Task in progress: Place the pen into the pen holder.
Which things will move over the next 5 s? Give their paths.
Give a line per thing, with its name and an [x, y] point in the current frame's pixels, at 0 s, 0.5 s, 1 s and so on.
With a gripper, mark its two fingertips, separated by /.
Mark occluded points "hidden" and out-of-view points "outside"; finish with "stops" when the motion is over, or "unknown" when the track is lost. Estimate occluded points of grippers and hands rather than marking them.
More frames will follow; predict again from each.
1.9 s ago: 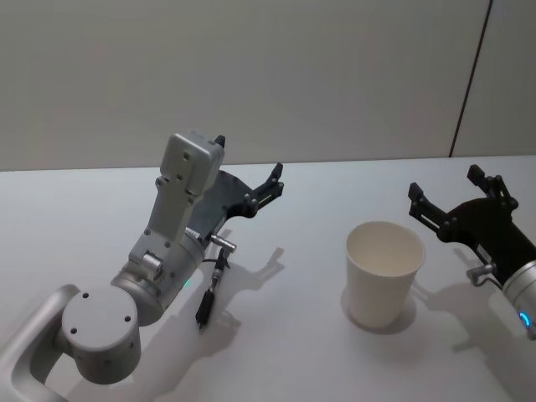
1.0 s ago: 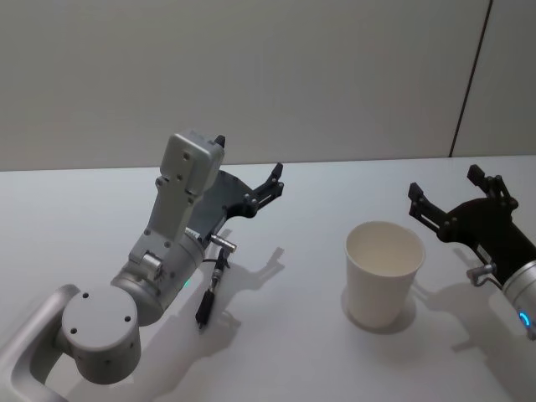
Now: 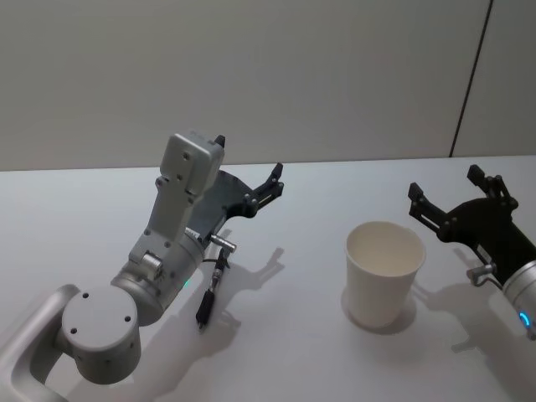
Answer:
robot's right gripper: [412, 186]/[469, 168] [415, 186]/[472, 168] [476, 168]/[534, 152] [531, 160]/outside outside [509, 220]/outside [489, 213]/outside [477, 206]/[531, 200] [475, 213]/[529, 207] [474, 224]/[526, 219] [470, 233]/[523, 229]

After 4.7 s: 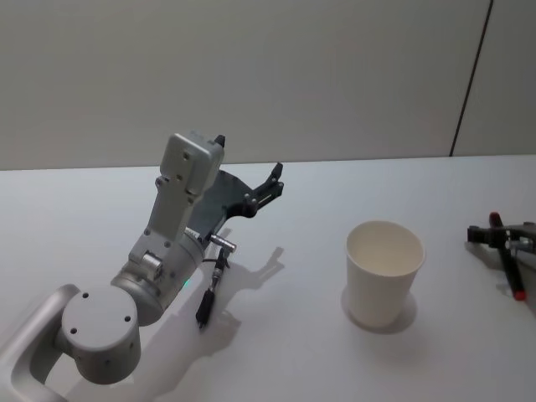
robot's right gripper: [472, 228]/[524, 223] [471, 235]/[523, 231] [473, 237]/[521, 234] [475, 238]/[519, 236] [476, 239]/[517, 237] [478, 239]/[514, 237] [481, 239]/[511, 238] [483, 239]/[509, 238] [486, 239]/[506, 238] [489, 239]/[504, 239] [492, 239]/[502, 239]

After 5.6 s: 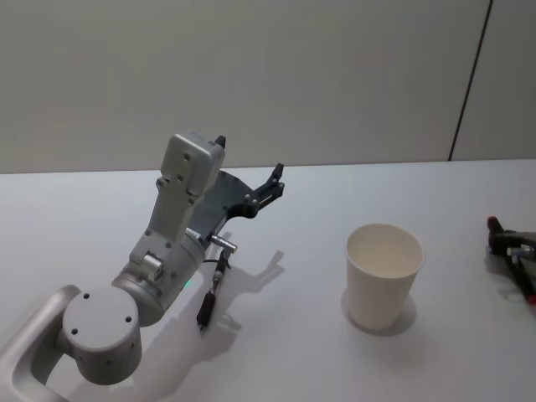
black marker with red ends: [513, 260] [508, 247] [503, 233] [501, 202] [505, 147] [510, 102] [500, 90] [469, 121] [437, 153] [416, 160] [396, 165]
robot's right gripper: [492, 239]/[502, 239] [492, 239]/[502, 239] [486, 223]/[497, 223] [481, 173]/[491, 174] [487, 113]/[496, 115] [504, 54]/[513, 57] [491, 39]/[500, 38] [452, 79]/[463, 72] [414, 121]/[425, 111] [394, 126]/[406, 117] [371, 131]/[382, 123]

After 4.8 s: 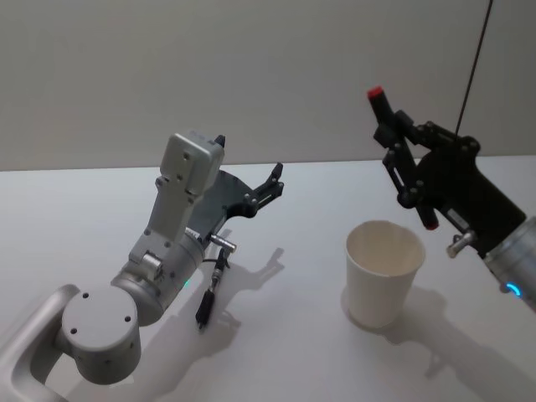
black marker with red ends: [404, 158] [385, 174] [366, 190] [364, 207] [365, 224] [368, 237] [375, 242] [381, 248] stops
robot's right gripper: [380, 126]/[392, 118] [351, 149]/[362, 141] [338, 163]/[349, 155] [338, 168]/[348, 160] [348, 179]/[358, 171] [346, 185]/[369, 168] [337, 194]/[382, 162] [350, 181]/[401, 148] [432, 128]/[493, 100] [506, 103]/outside outside

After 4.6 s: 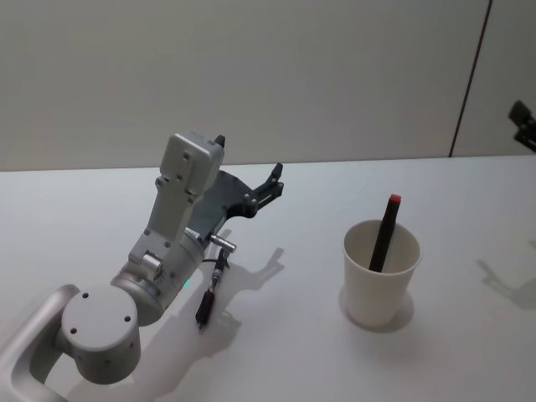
robot's left gripper: [222, 141]/[276, 168] [222, 141]/[276, 168] [219, 155]/[271, 184] [194, 196]/[245, 223] [182, 208]/[232, 234] [197, 236]/[243, 264] [195, 251]/[240, 278] [183, 259]/[229, 283] [184, 263]/[231, 286] [185, 266]/[232, 288] [194, 270]/[228, 286]
robot's right gripper: [515, 105]/outside outside outside outside stops

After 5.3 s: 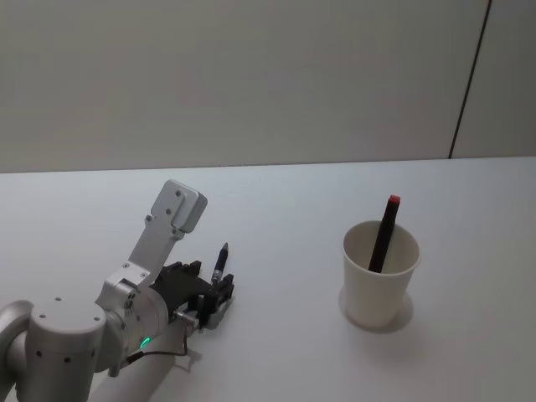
black and silver ballpoint pen: [213, 286] [213, 286] [207, 281] [203, 278] [199, 275] [188, 244] [179, 200] [177, 150] [173, 101] [176, 92] [179, 93]
robot's left gripper: [197, 271]/[225, 284] [200, 273]/[220, 283] [204, 277]/[212, 281] [204, 277]/[212, 281] [200, 273]/[207, 276] [186, 238]/[194, 241] [178, 187]/[186, 191] [177, 133]/[186, 137] [168, 84]/[178, 88] [172, 83]/[182, 87] [175, 86]/[185, 90]
robot's right gripper: outside outside outside outside outside outside outside outside [505, 114]/outside [470, 104]/[490, 86] [455, 85]/[449, 77]

